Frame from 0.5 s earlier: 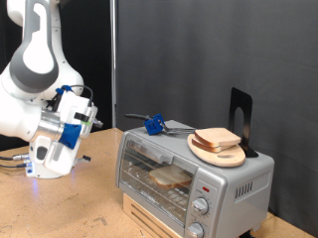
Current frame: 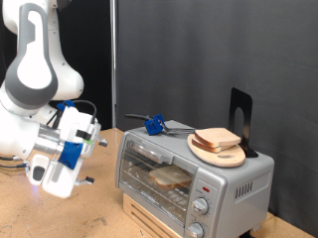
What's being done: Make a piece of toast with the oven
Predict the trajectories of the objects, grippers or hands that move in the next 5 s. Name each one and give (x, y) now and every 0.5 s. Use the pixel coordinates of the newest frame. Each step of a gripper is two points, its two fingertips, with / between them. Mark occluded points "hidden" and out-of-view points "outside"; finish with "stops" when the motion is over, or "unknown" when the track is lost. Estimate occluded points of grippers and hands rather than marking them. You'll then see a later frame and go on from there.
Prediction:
gripper: (93, 178)/(105, 147) (100, 184)/(111, 152) (117, 195)/(126, 161) (127, 199)/(136, 165) (144, 215)/(152, 179) (152, 231)/(159, 195) (157, 236)/(161, 200) outside/(174, 212) outside/(180, 224) outside/(190, 223) outside/(196, 218)

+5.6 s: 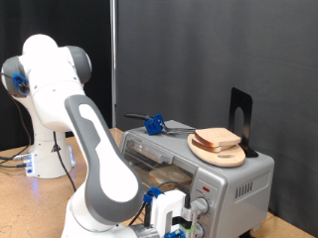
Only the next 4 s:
gripper: outside/(197, 217) outside/(196, 225) (194, 236)/(195, 233) (195, 236)/(195, 232) (195, 236)/(194, 231) (195, 234)/(194, 230) (195, 234)/(194, 230) (193, 236)/(189, 221) outside/(179, 214)

